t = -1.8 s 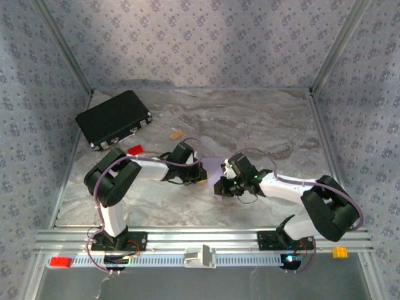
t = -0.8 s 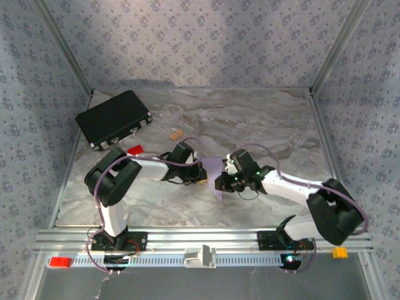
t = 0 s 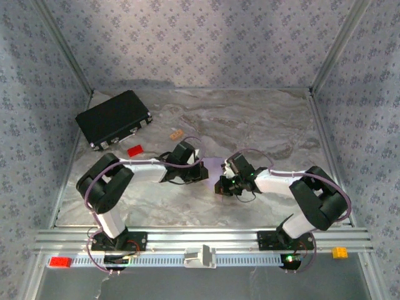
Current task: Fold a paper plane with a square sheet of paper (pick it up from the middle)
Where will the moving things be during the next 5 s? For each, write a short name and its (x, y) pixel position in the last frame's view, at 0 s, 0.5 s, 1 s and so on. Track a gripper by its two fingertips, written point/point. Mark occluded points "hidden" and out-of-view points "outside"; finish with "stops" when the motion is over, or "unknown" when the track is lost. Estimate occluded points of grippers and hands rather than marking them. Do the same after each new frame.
robot's left gripper: (208, 177)/(209, 177) (207, 181)/(207, 181) (199, 177)/(199, 177) (193, 170)/(194, 170) (187, 167)/(190, 166) (187, 168)/(190, 167) (191, 171)/(195, 169) (197, 169)/(204, 166) (205, 168)/(207, 167) stops
robot's right gripper: (215, 192)/(216, 192) (215, 192)/(215, 192) (215, 191)/(216, 191) (222, 180)/(225, 180) (223, 178)/(229, 180) (220, 181)/(223, 181) (221, 180)/(222, 180) (224, 179)/(224, 179) (223, 179)/(225, 179) (224, 176)/(230, 177) (215, 187)/(222, 183)

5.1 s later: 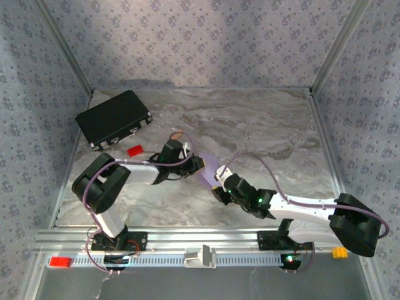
robot's right gripper: (214, 188)/(221, 182) (212, 187)/(218, 181) (213, 186)/(217, 182) (215, 187)/(218, 184) (215, 185)/(218, 182) (215, 185)/(218, 183) (216, 184)/(217, 183) (217, 183)/(217, 183) (216, 183)/(216, 183) stops

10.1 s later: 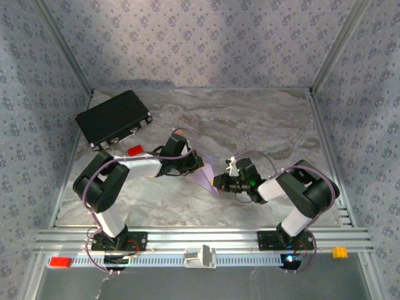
robot's left gripper: (203, 166)/(204, 165) (205, 166)/(205, 165) (200, 170)/(200, 170) (200, 172)/(200, 172) (201, 167)/(202, 167) (212, 165)/(212, 165) (212, 167)/(212, 167) stops

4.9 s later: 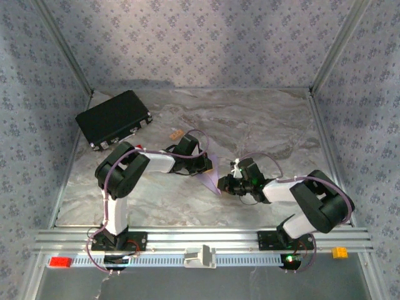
robot's right gripper: (217, 186)/(218, 186) (216, 186)/(218, 186) (219, 190)/(219, 190) (220, 193)/(220, 193) (221, 195)/(222, 195) (224, 190)/(226, 191) (211, 179)/(211, 179) (211, 186)/(211, 186) (215, 191)/(215, 191) (221, 197)/(222, 197) (212, 177)/(212, 177)

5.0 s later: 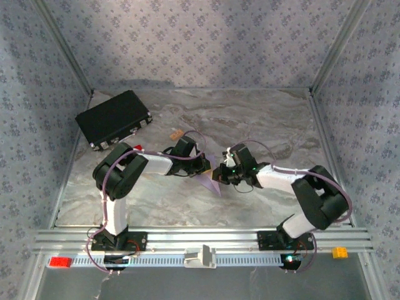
robot's left gripper: (210, 168)/(210, 168) (210, 168)/(210, 168) (213, 167)/(213, 167) (210, 173)/(210, 173) (207, 170)/(207, 170) (200, 160)/(200, 160) (196, 157)/(196, 157) (202, 153)/(202, 153) (205, 166)/(205, 166) stops
robot's right gripper: (212, 177)/(212, 177) (213, 182)/(213, 182) (212, 182)/(212, 182) (212, 182)/(212, 182) (212, 182)/(212, 182) (212, 183)/(213, 183) (213, 183)/(213, 183) (213, 184)/(213, 184) (214, 185)/(214, 185) (206, 178)/(206, 178) (212, 189)/(212, 189)

